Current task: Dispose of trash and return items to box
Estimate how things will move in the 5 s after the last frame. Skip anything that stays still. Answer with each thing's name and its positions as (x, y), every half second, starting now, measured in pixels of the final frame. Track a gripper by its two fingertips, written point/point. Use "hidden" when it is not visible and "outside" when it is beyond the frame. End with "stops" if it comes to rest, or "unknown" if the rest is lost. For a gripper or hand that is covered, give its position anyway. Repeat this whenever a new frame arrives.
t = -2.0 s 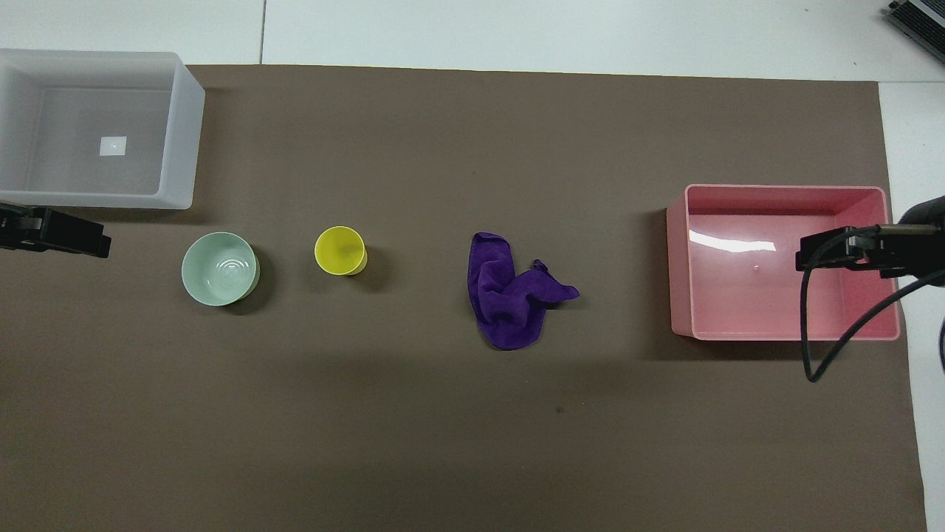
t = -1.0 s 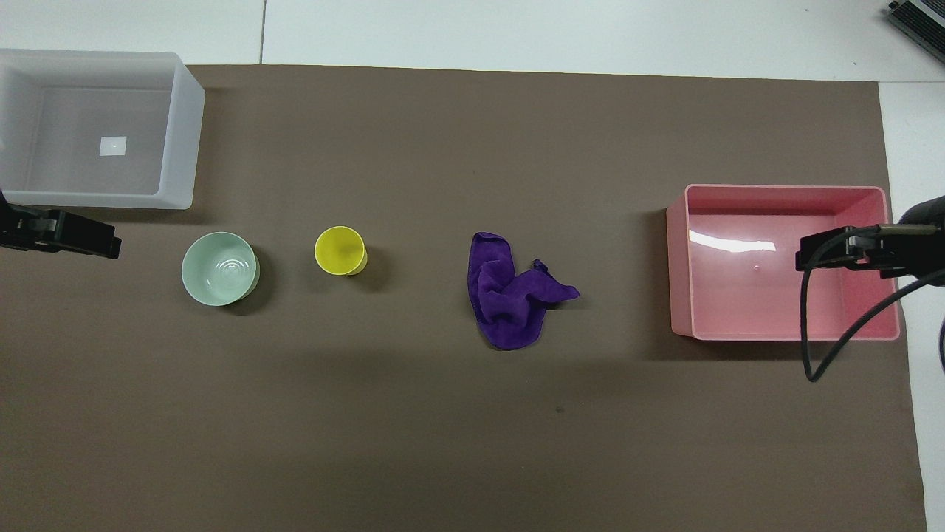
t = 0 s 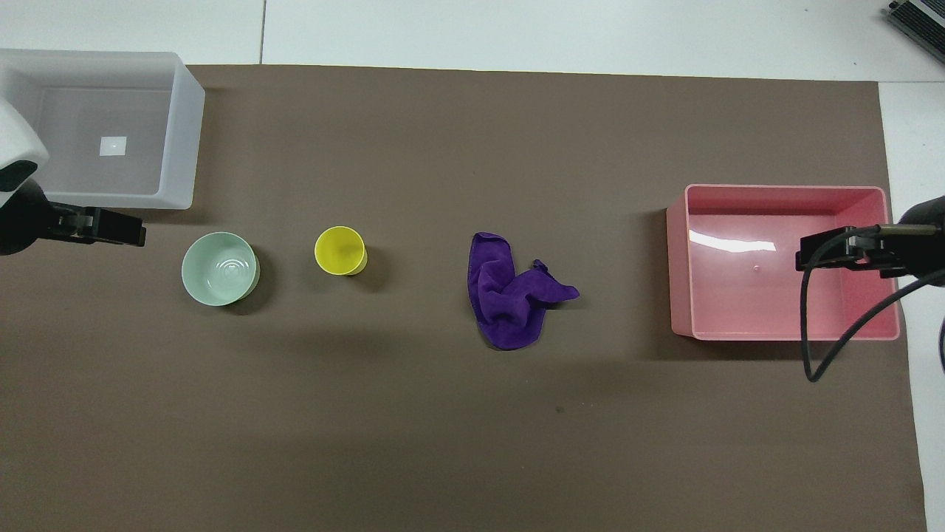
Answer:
pale green bowl: (220, 269) (220, 269) (220, 269) (220, 269) (220, 269) (220, 269) (220, 269) (219, 254) (189, 222) (141, 172) (109, 133)
robot's left gripper: (134, 236)/(55, 230) (133, 232)/(59, 229) (153, 234)/(85, 231) (176, 243)/(114, 241) (196, 247)/(138, 246) (213, 252)/(159, 250) (209, 262)/(185, 261) (194, 255)/(192, 255) (143, 209)/(141, 209) (89, 168)/(88, 168) (65, 128)/(63, 129)
robot's right gripper: (881, 267)/(802, 261) (881, 267)/(802, 261) (881, 267)/(802, 261) (881, 267)/(802, 261) (881, 267)/(802, 261) (881, 267)/(802, 261) (879, 267)/(800, 261) (802, 255)/(725, 254) (616, 253)/(550, 251) (556, 264)/(498, 265) (531, 282)/(479, 286)

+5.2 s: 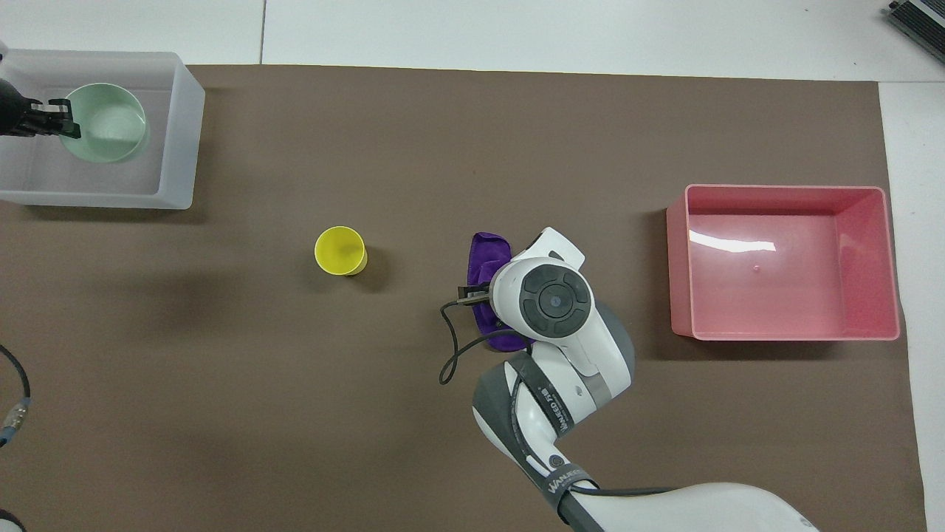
purple cloth: (514, 291) (515, 290) (525, 283) (564, 259) (651, 235) (755, 229) (806, 233) (777, 245) (758, 254) (748, 261) (747, 263)
robot's left gripper: (66, 122)/(64, 122) (68, 120)/(66, 120) (76, 119)/(74, 119) (74, 124)/(58, 128) (89, 104)/(34, 114) (100, 120)/(37, 125) (158, 165)/(93, 164) (272, 195)/(213, 191) (324, 229)/(269, 223) (340, 247)/(301, 241) (320, 241)/(318, 241)
robot's right gripper: (529, 287)/(479, 295) (525, 295)/(503, 299) (522, 281)/(513, 283) (567, 261)/(556, 262) (659, 236)/(647, 236) (776, 227)/(764, 228) (823, 236)/(813, 237) (779, 249)/(770, 250) (769, 253)/(756, 254) (784, 241)/(730, 244) (814, 233)/(750, 231)

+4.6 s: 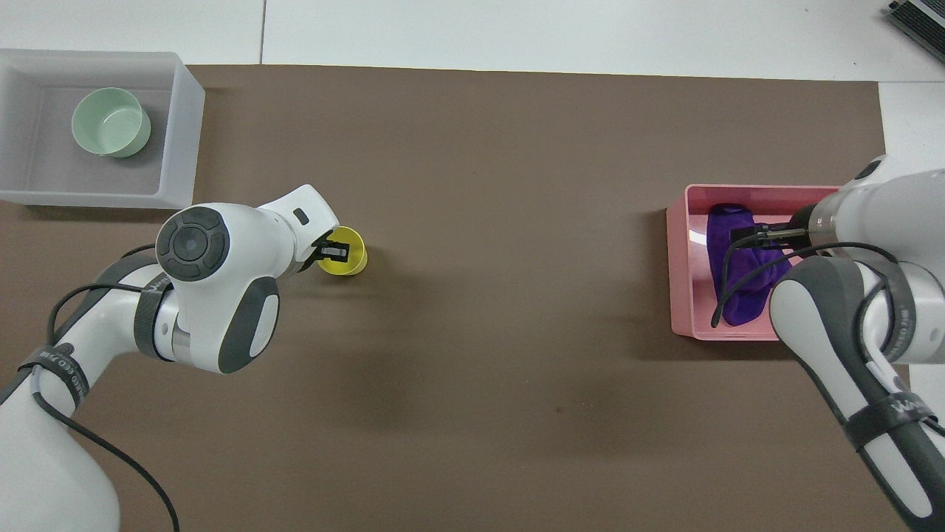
yellow cup: (341, 251) (341, 247) (318, 230) (172, 140) (126, 115) (90, 104) (91, 113) (94, 116) stops
robot's left gripper: (334, 246)/(310, 242) (311, 234)/(309, 234) (219, 177)/(217, 177) (114, 128)/(112, 129) (66, 100)/(64, 101) (55, 111)/(53, 112) (60, 119)/(58, 120) (67, 117)/(52, 131) (70, 93)/(25, 126) (88, 122)/(27, 134) (134, 165)/(66, 165)
robot's right gripper: (791, 237)/(733, 240) (816, 235)/(750, 231) (883, 241)/(805, 235) (918, 249)/(833, 242) (914, 255)/(830, 248) stops

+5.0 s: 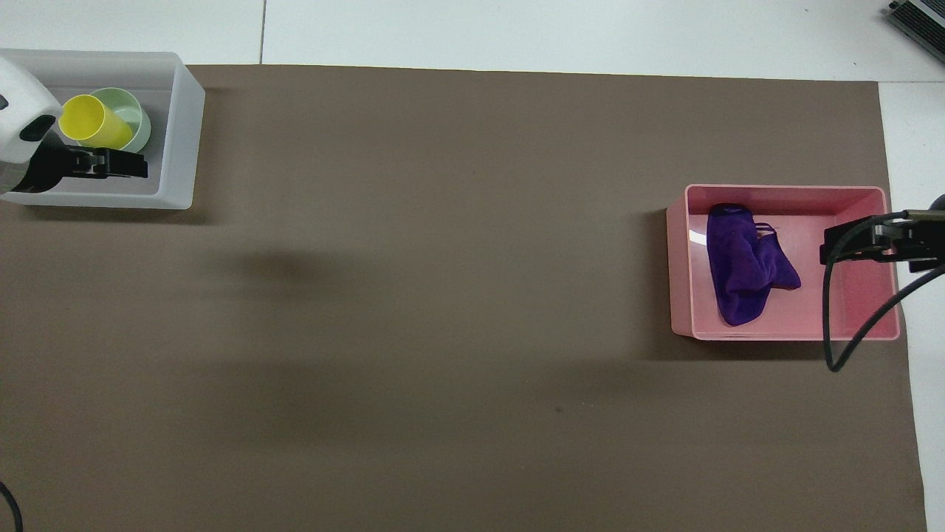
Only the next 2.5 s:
robot's left gripper: (135, 166)/(67, 165) (156, 207)/(82, 199) (133, 218)/(55, 209) (125, 249)/(46, 241) (118, 250)/(38, 243) (116, 250)/(36, 244)

